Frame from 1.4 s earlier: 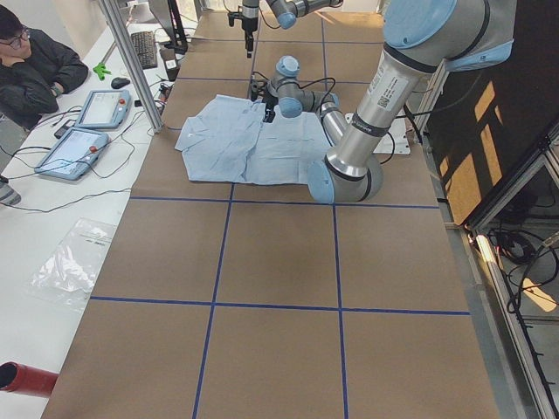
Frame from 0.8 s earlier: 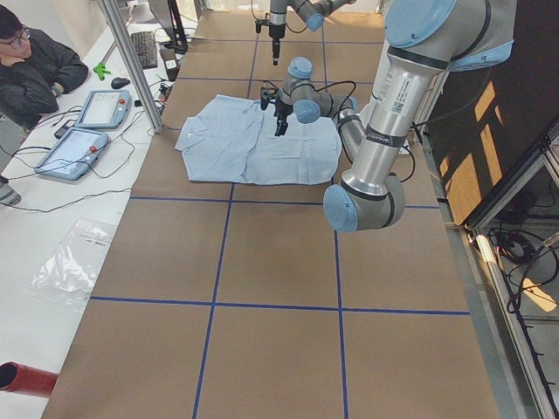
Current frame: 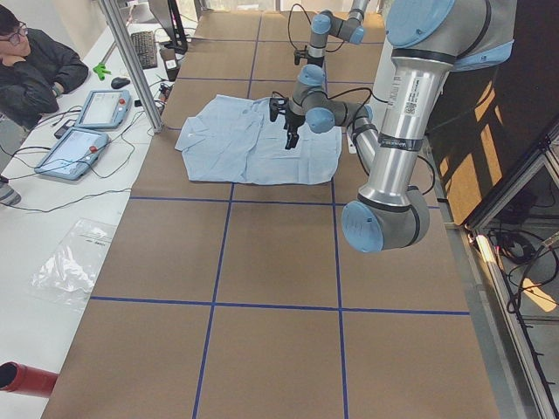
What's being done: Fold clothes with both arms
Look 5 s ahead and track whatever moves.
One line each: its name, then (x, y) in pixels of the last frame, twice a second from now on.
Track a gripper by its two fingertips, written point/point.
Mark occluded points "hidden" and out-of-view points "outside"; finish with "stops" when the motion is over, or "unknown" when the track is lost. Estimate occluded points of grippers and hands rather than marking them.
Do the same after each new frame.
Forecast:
robot's left gripper: (287, 149)/(286, 131) (287, 148)/(286, 129) (288, 147)/(286, 129) (288, 147)/(287, 129) (288, 147)/(287, 128) (288, 147)/(287, 128) (288, 146)/(287, 128) (288, 147)/(287, 128) (288, 147)/(287, 128) (288, 148)/(287, 130) (301, 159)/(297, 141)
robot's right gripper: (311, 95)/(311, 85) (320, 100)/(318, 90) (323, 101)/(322, 92) (326, 101)/(324, 94) (326, 101)/(326, 97) (328, 102)/(327, 98) (329, 102)/(328, 99) (329, 102)/(328, 99) (328, 101)/(328, 100) (326, 100)/(326, 100) (323, 100)/(323, 99)

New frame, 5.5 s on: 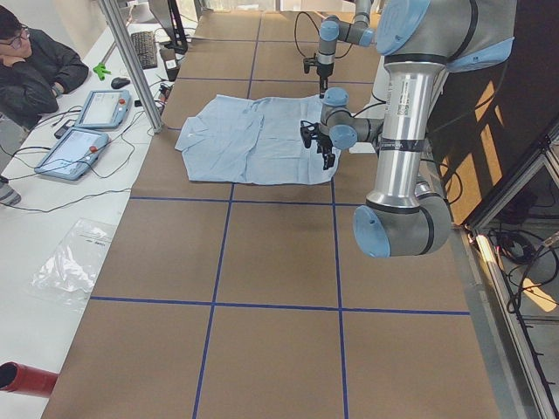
light blue shirt: (259, 142) (259, 142) (259, 142) (259, 142) (259, 142) (258, 142) (257, 142) (255, 142) (252, 141) (247, 140) (242, 140)
robot's left gripper: (325, 169)/(319, 154) (332, 178)/(327, 165) (332, 182)/(327, 170) (332, 185)/(327, 175) (330, 185)/(326, 176) (328, 184)/(326, 178) (327, 181)/(327, 180) (322, 175)/(322, 175) (306, 166)/(306, 166) (289, 162)/(289, 162) (284, 157)/(284, 157)
robot's right gripper: (322, 99)/(322, 99) (321, 99)/(321, 98) (321, 98)/(321, 98) (320, 98)/(320, 98) (319, 98)/(319, 98) (319, 98)/(319, 98) (318, 97)/(318, 97) (315, 95)/(315, 95) (306, 88)/(306, 88) (294, 78)/(294, 77) (287, 71)/(287, 71)

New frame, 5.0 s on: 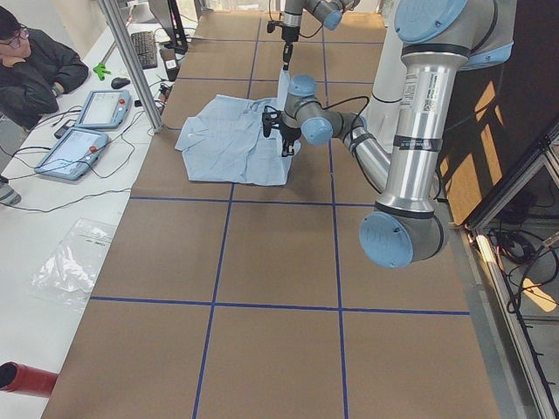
light blue shirt: (241, 140) (235, 140) (229, 140) (224, 139) (224, 139) (224, 140) (224, 141) (224, 141) (225, 141) (225, 141) (234, 135)
robot's left gripper: (283, 156)/(283, 156) (264, 147)/(264, 147) (227, 159)/(227, 159) (209, 157)/(209, 157) (202, 161)/(202, 161) (200, 162)/(200, 157) (196, 167)/(194, 147) (196, 165)/(195, 145) stops
robot's right gripper: (286, 71)/(286, 71) (269, 67)/(269, 67) (242, 67)/(242, 67) (225, 75)/(225, 75) (220, 74)/(221, 74) (220, 76)/(221, 75) (225, 82)/(232, 76) (253, 94)/(257, 87) (261, 101)/(264, 94) (264, 101)/(265, 98) (267, 96)/(267, 96)

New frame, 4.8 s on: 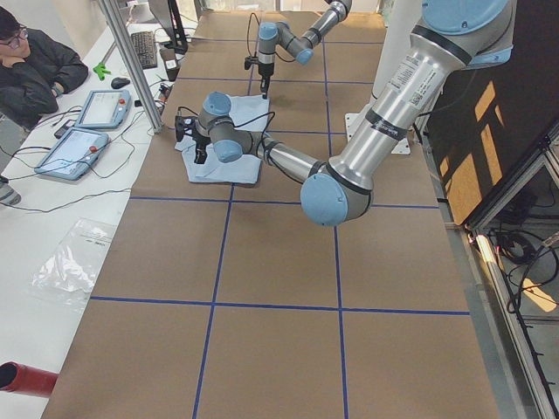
light blue shirt: (225, 141) (246, 129) (266, 118) (286, 107) (290, 107) stops
robot's left gripper: (197, 162)/(196, 141) (197, 160)/(196, 140) (198, 161)/(196, 140) (200, 156)/(199, 135) (207, 152)/(206, 131) (243, 145)/(239, 125) (279, 149)/(273, 134) (284, 152)/(279, 139) (283, 150)/(279, 139) (283, 151)/(279, 140) (280, 143)/(280, 143)
robot's right gripper: (265, 99)/(265, 99) (274, 87)/(274, 87) (300, 70)/(300, 70) (341, 73)/(341, 73) (349, 77)/(346, 74) (313, 70)/(311, 66) (296, 63)/(296, 59) stops

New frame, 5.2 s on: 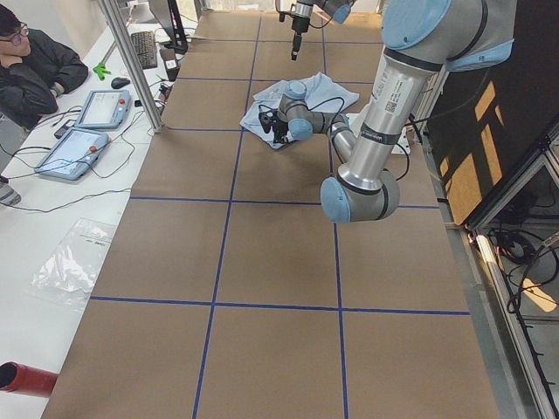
light blue shirt: (293, 107) (281, 116) (268, 124) (259, 130) stops
robot's left gripper: (275, 143)/(275, 143) (235, 147)/(235, 147) (200, 140)/(200, 140) (194, 145)/(194, 133) (203, 153)/(202, 133) (219, 145)/(218, 125) (223, 148)/(222, 128) stops
robot's right gripper: (294, 61)/(293, 58) (293, 61)/(293, 57) (292, 61)/(292, 57) (291, 64)/(291, 59) (288, 77)/(288, 71) (296, 103)/(293, 92) (303, 117)/(297, 104) (303, 120)/(296, 107) (305, 121)/(298, 108) (302, 119)/(295, 106) (297, 107)/(290, 94)

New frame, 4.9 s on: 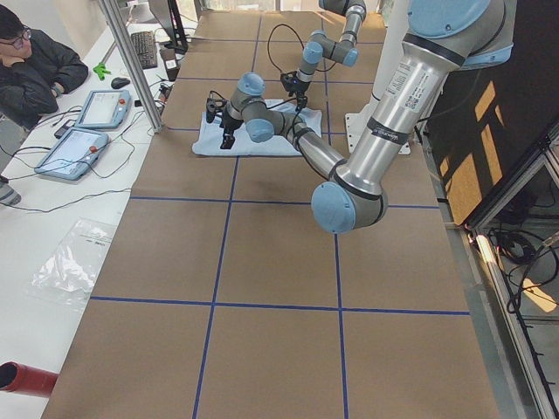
robot's left gripper: (222, 148)/(222, 129) (223, 149)/(222, 129) (223, 148)/(223, 129) (251, 148)/(247, 129) (295, 150)/(287, 133) (316, 152)/(307, 137) (321, 154)/(313, 141) (319, 153)/(314, 146) (316, 148)/(316, 148) stops
robot's right gripper: (297, 111)/(291, 98) (293, 90)/(286, 77) (277, 94)/(271, 82) (281, 93)/(277, 82) (289, 92)/(288, 83) (292, 93)/(291, 83) (293, 92)/(292, 83) (293, 91)/(292, 82) (294, 92)/(293, 82) (306, 101)/(308, 92) (317, 113)/(322, 104)

